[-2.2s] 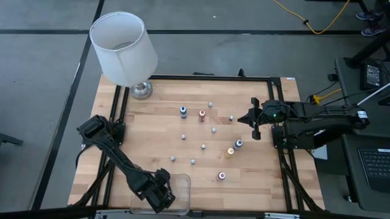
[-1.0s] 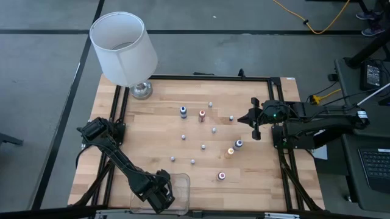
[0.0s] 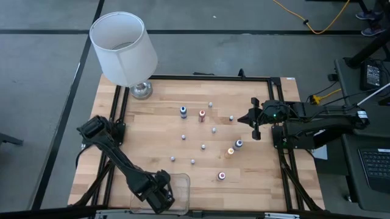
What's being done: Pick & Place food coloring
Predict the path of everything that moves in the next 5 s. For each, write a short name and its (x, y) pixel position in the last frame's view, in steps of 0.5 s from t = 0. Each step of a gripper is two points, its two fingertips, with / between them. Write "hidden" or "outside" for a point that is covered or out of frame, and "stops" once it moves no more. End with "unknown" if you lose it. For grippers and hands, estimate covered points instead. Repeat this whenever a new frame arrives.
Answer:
robot's left gripper: (161, 192)/(164, 195) (167, 177)/(170, 181) (169, 153)/(171, 158) (166, 148)/(169, 154) (171, 150)/(174, 157) (171, 155)/(174, 162) stops

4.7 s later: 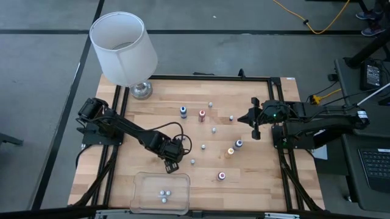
robot's left gripper: (172, 155)/(174, 161) (171, 155)/(173, 161) (171, 155)/(173, 161) (171, 157)/(173, 162) (171, 157)/(173, 162) (172, 158)/(173, 159) (173, 149)/(173, 151) (170, 162)/(171, 164) (168, 187)/(169, 188) stops

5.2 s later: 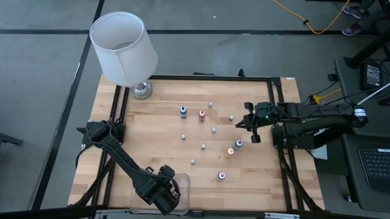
robot's left gripper: (166, 184)/(167, 185) (166, 186)/(168, 188) (166, 187)/(168, 188) (164, 185)/(168, 189) (167, 168)/(172, 172) (179, 133)/(183, 138) (187, 131)/(189, 137) (185, 131)/(188, 136) (184, 129)/(188, 136) (178, 134)/(182, 140) (184, 135)/(188, 142)

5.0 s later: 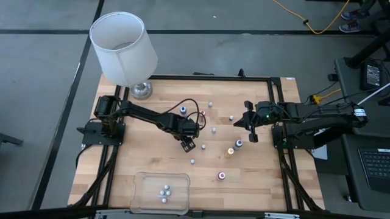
robot's left gripper: (184, 135)/(188, 142) (183, 134)/(186, 139) (184, 136)/(185, 138) (185, 134)/(185, 134) (184, 135)/(185, 138) (185, 134)/(188, 140) (185, 135)/(187, 140) (184, 136)/(186, 140) (185, 136)/(186, 139) (185, 138)/(186, 139) (180, 144)/(181, 145)

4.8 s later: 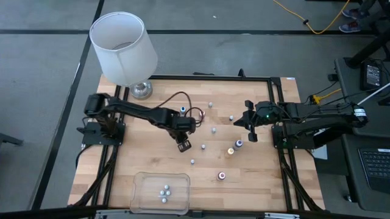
robot's left gripper: (184, 139)/(185, 141) (169, 156)/(169, 157) (159, 178)/(160, 180) (161, 189)/(162, 190) (158, 185)/(159, 186) (160, 186)/(161, 187) (161, 185)/(162, 186) (160, 185)/(162, 188) (162, 175)/(165, 180) (181, 158)/(184, 163) (190, 153)/(193, 159)

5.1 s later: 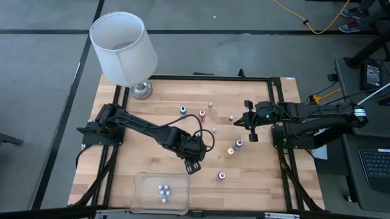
robot's left gripper: (192, 154)/(194, 161) (192, 157)/(196, 165) (192, 158)/(195, 165) (193, 160)/(195, 163) (197, 160)/(198, 162) (197, 149)/(198, 152) (178, 171)/(180, 173) (151, 196)/(153, 197) (157, 198)/(159, 199) stops

